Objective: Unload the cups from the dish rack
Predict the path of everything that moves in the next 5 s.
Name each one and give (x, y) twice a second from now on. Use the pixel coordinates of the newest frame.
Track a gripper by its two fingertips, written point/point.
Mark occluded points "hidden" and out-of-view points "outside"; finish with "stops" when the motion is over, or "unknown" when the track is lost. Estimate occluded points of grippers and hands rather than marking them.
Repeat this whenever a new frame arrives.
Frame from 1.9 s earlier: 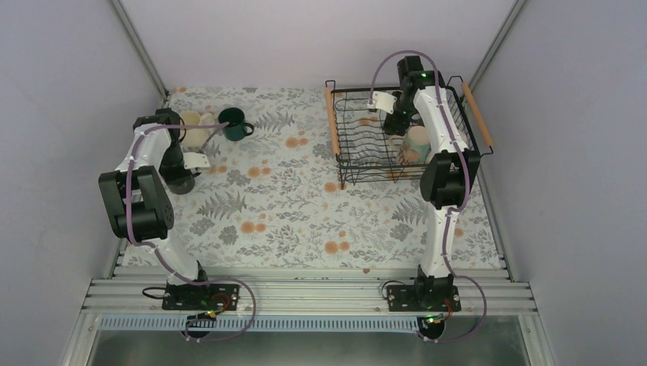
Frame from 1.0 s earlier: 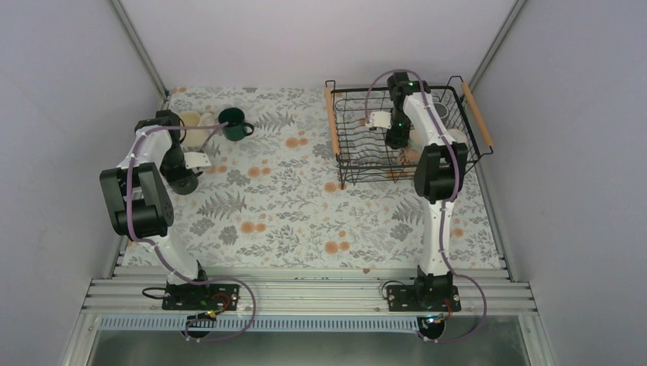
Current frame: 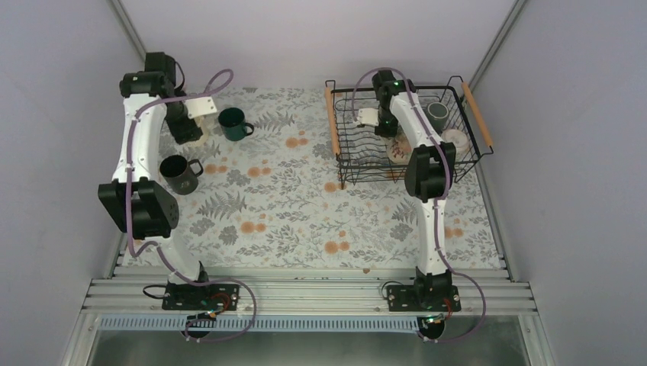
cream mug with red coral pattern: (402, 148) (396, 121) (387, 98) (380, 94) (375, 94) (370, 96) (355, 96) (300, 101) (243, 151) (239, 150) (237, 148)
robot's left gripper: (188, 114)/(198, 139) (246, 72)/(261, 104) (325, 86)/(327, 115) (349, 90)/(347, 114) (366, 108)/(362, 121) (361, 105)/(360, 108) (348, 104)/(348, 106) (286, 110)/(286, 112) (244, 158)/(244, 160) (238, 156)/(239, 158) (237, 161)/(237, 163)
robot's right gripper: (385, 135)/(385, 132) (380, 99)/(382, 95) (368, 68)/(370, 63) (360, 69)/(362, 64) (355, 70)/(357, 65) (356, 66)/(358, 61) (354, 81)/(368, 47) (381, 97)/(397, 68) (401, 128)/(408, 107) (414, 131)/(416, 118) (414, 125)/(416, 116)

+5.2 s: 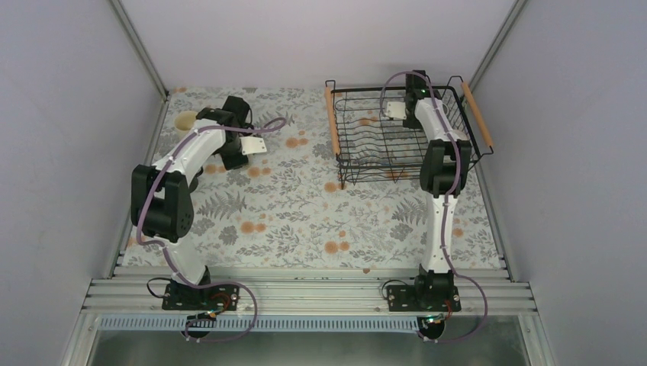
grey-green mug: (433, 119) (433, 119) (433, 119) (433, 119) (433, 119) (432, 120) (424, 124) (400, 129) (395, 123) (393, 123) (388, 124)
robot's left gripper: (236, 161)/(237, 163) (236, 156)/(238, 163) (232, 151)/(239, 169) (232, 135)/(243, 163) (235, 129)/(246, 158) (236, 132)/(247, 161) (240, 135)/(250, 164) stops
robot's right gripper: (414, 124)/(415, 114) (415, 121)/(416, 118) (415, 122)/(415, 122) (415, 122)/(421, 104) (427, 125)/(435, 106) (427, 130)/(436, 112) (419, 137)/(427, 120) (391, 156)/(395, 139) (394, 132)/(401, 114) (396, 140)/(394, 125) (392, 133)/(387, 119)

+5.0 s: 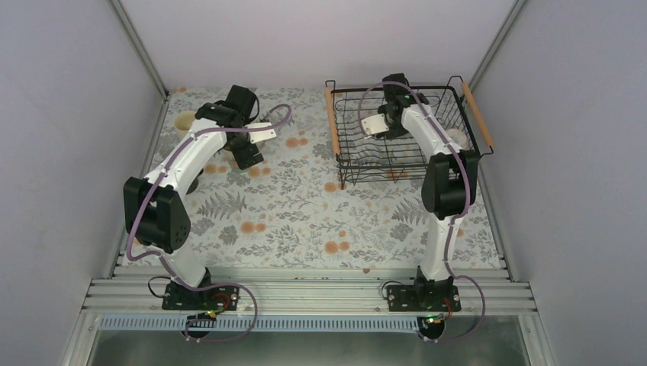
grey-green mug: (388, 124) hidden hidden hidden (385, 103) (386, 96) (375, 88) (363, 100) (362, 106) (338, 112) (312, 118)
robot's left gripper: (242, 135)/(255, 163) (240, 137)/(253, 166) (239, 135)/(253, 163) (240, 134)/(254, 163) (247, 126)/(262, 155) (301, 78)/(316, 112) (338, 91)/(343, 119) (355, 104)/(353, 123) (358, 116)/(358, 118) (332, 107)/(332, 109) (284, 101)/(285, 103)
robot's right gripper: (392, 133)/(387, 119) (386, 142)/(381, 130) (384, 141)/(379, 129) (385, 130)/(384, 128) (381, 117)/(380, 114) (380, 90)/(380, 87) (367, 77)/(369, 73) (357, 89)/(357, 85) (356, 91)/(356, 87) (364, 106)/(376, 68) (393, 113)/(406, 82)

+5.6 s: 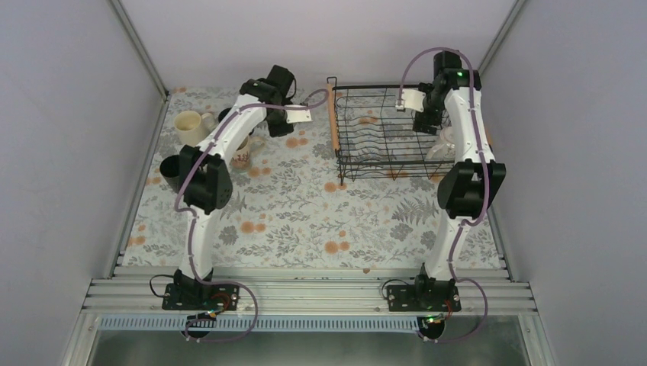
white floral mug with orange interior: (449, 143) (448, 143) (447, 144) (446, 145) hidden (432, 150) (419, 130) (393, 113) (365, 99) (350, 93) (331, 91)
robot's left gripper: (286, 128)/(287, 129) (286, 135)/(286, 137) (288, 138)/(288, 142) (289, 130)/(290, 141) (289, 96)/(294, 124) (290, 91)/(297, 123) (301, 73)/(312, 113) (331, 90)/(337, 123) (339, 84)/(340, 118) (337, 101)/(337, 103) (330, 102)/(331, 104)
robot's right gripper: (416, 131)/(421, 102) (428, 147)/(425, 122) (437, 152)/(429, 126) (439, 151)/(429, 127) (436, 161)/(427, 141) (431, 154)/(430, 150) (410, 127)/(410, 123) (388, 80)/(390, 74) (349, 91)/(350, 85) (343, 90)/(343, 83) (344, 109)/(350, 66)

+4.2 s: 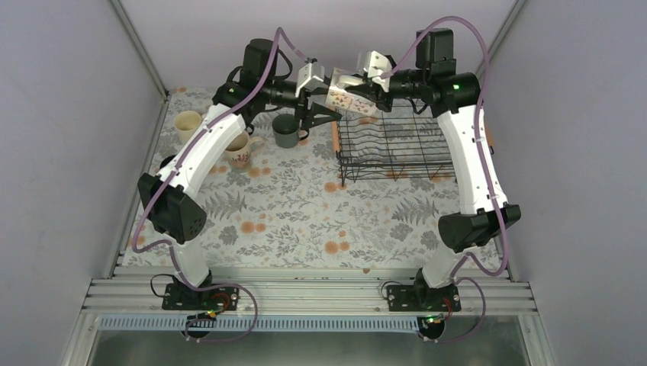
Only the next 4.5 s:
white floral mug with orange interior: (352, 93) (349, 93) (317, 90) (279, 140) (277, 156) stops
robot's left gripper: (342, 92)/(341, 117) (338, 102)/(338, 104) (308, 98)/(309, 100) (271, 148)/(272, 150) (273, 165)/(274, 167) (278, 172)/(278, 174) (278, 158)/(284, 182) (258, 113)/(276, 144) (197, 134)/(232, 154) (179, 152)/(219, 165)
robot's right gripper: (346, 88)/(347, 82) (342, 93)/(343, 81) (355, 117)/(364, 77) (380, 124)/(400, 95) (380, 138)/(402, 110) (383, 156)/(406, 127) (386, 165)/(410, 136) (389, 169)/(416, 142) (395, 181)/(425, 159) (394, 188)/(424, 169)

